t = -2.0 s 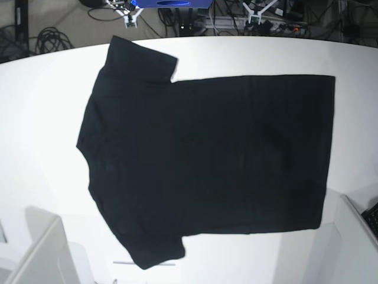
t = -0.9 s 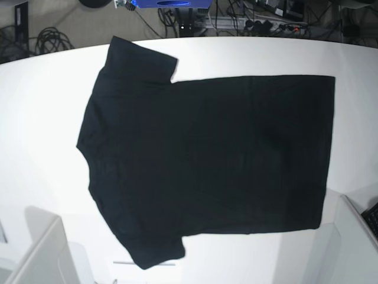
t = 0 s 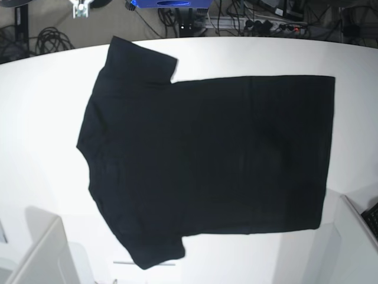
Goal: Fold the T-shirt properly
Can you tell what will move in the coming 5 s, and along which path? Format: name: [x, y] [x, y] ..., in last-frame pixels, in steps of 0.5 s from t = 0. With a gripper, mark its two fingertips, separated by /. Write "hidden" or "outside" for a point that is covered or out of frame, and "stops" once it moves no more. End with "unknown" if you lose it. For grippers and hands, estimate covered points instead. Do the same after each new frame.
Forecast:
black T-shirt: [203, 153] [203, 153] [203, 153] [203, 153] [203, 153] [203, 153] [203, 153] [203, 153] [203, 153] [204, 149] [204, 140]
robot's left gripper: [302, 8]/[302, 8] [325, 50]/[325, 50] [333, 63]/[333, 63] [341, 64]/[312, 67] [356, 67]/[333, 71] [367, 67]/[346, 73] [350, 74]/[332, 80] [332, 88]/[315, 94] [324, 93]/[317, 96] [319, 88]/[319, 88] [320, 74]/[319, 74]
robot's right gripper: [88, 13]/[88, 13] [86, 63]/[86, 63] [101, 86]/[94, 83] [88, 85]/[80, 77] [99, 81]/[92, 74] [113, 79]/[105, 73] [111, 71]/[111, 71] [111, 71]/[111, 71] [111, 71]/[111, 71] [111, 71]/[111, 70] [110, 59]/[110, 59]

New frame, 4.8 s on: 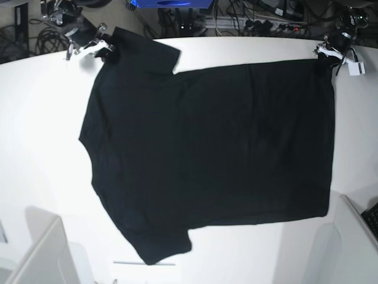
black T-shirt: [206, 144] [201, 134] [203, 133] [204, 143] [206, 153] [207, 155] [207, 158] [207, 161] stops
robot's left gripper: [319, 75]/[319, 76] [320, 68]/[319, 68] [319, 69]/[318, 69] [327, 86]/[326, 86] [336, 95]/[336, 95] [339, 107]/[338, 107] [335, 113]/[335, 113] [332, 117]/[331, 117] [333, 125]/[333, 125] [326, 129]/[326, 129] [332, 133]/[328, 134]
robot's right gripper: [111, 63]/[111, 63] [101, 54]/[100, 54] [100, 72]/[100, 71] [97, 94]/[97, 94] [94, 116]/[94, 116] [96, 131]/[96, 131] [103, 142]/[103, 142] [111, 155]/[111, 154] [109, 159]/[108, 159] [111, 160]/[111, 160] [115, 161]/[109, 157]

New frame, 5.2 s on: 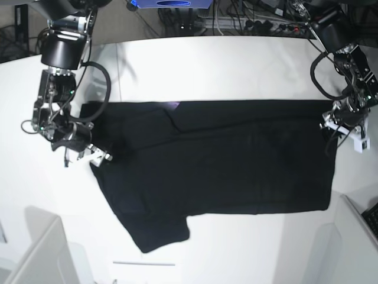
black T-shirt: [207, 162] [207, 162] [207, 162] [207, 162] [207, 162] [207, 162] [204, 155] [201, 139] [201, 121] [201, 115] [201, 114]
robot's left gripper: [338, 137]/[324, 142] [352, 153]/[334, 163] [369, 97]/[354, 106] [352, 89]/[338, 99] [345, 105]/[332, 117] [336, 113]/[333, 117] [328, 111]/[327, 111] [332, 91]/[331, 91] [334, 70]/[333, 70] [334, 66]/[333, 67] [348, 60]/[330, 67]
robot's right gripper: [115, 165]/[103, 157] [88, 160]/[76, 151] [97, 116]/[86, 104] [105, 108]/[95, 93] [96, 122]/[88, 106] [95, 122]/[91, 112] [83, 107]/[83, 106] [81, 89]/[81, 88] [79, 71]/[79, 71] [78, 65]/[78, 64] [77, 73]/[68, 58]

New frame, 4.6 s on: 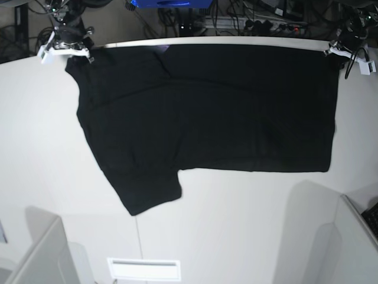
robot's left gripper: [334, 66]/[333, 67] [355, 54]/[337, 63] outside/[371, 116] [364, 151]/[342, 156] [346, 168]/[323, 169] [352, 155]/[329, 154] [352, 150]/[329, 149] [349, 153]/[327, 154] [342, 156]/[322, 160] [330, 166]/[310, 169] [323, 167]/[309, 169]
robot's right gripper: [78, 65]/[78, 64] [66, 75]/[57, 61] [35, 123]/[26, 109] [48, 176]/[37, 164] [90, 200]/[77, 193] [114, 186]/[100, 181] [121, 185]/[112, 181] [119, 181]/[119, 181] stops

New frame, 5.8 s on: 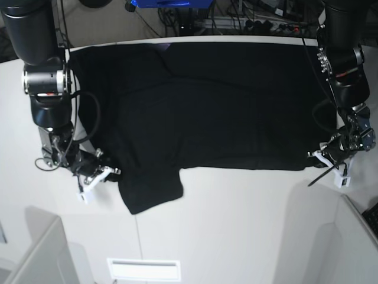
black T-shirt: [202, 112] [202, 112] [201, 111] [203, 110] [202, 102] [201, 95] [202, 88] [201, 82] [201, 79] stops
robot's left gripper: [315, 166]/[314, 166] [319, 167]/[318, 167] [315, 171]/[314, 171] [332, 167]/[331, 167] [334, 155]/[333, 155] [342, 138]/[341, 138] [339, 128]/[338, 127] [338, 118]/[337, 117] [337, 110]/[336, 110] [333, 101]/[332, 101] [336, 102]/[330, 99]
robot's right gripper: [117, 181]/[117, 181] [111, 184]/[110, 184] [109, 181]/[109, 181] [103, 177]/[103, 177] [90, 164]/[89, 164] [92, 147]/[91, 147] [77, 134]/[76, 134] [74, 111]/[73, 111] [78, 90]/[77, 90] [84, 89]/[83, 90] [88, 87]/[78, 87]

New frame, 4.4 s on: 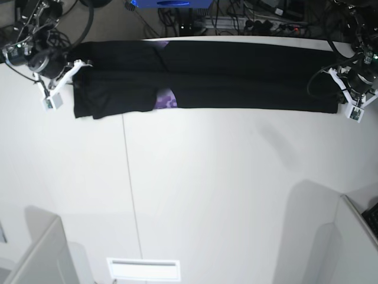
black T-shirt: [201, 77] [201, 77] [201, 78] [201, 78] [201, 78] [201, 78] [201, 78] [201, 78] [201, 78] [201, 84] [200, 99]
robot's left gripper: [336, 102]/[335, 101] [333, 100]/[332, 100] [352, 110]/[330, 102] [327, 100]/[327, 100] [327, 99]/[327, 99] [328, 99]/[328, 99] [328, 98]/[328, 98] [328, 97]/[327, 97] [328, 93]/[328, 93] [313, 91]/[313, 91] [313, 105]/[313, 105]
robot's right gripper: [84, 89]/[83, 89] [86, 88]/[83, 88] [86, 100]/[76, 101] [81, 113]/[81, 113] [79, 112]/[79, 112] [92, 112]/[78, 114] [91, 101]/[88, 101] [90, 87]/[90, 87] [93, 81]/[86, 83] [92, 98]/[92, 98] [93, 103]/[93, 103]

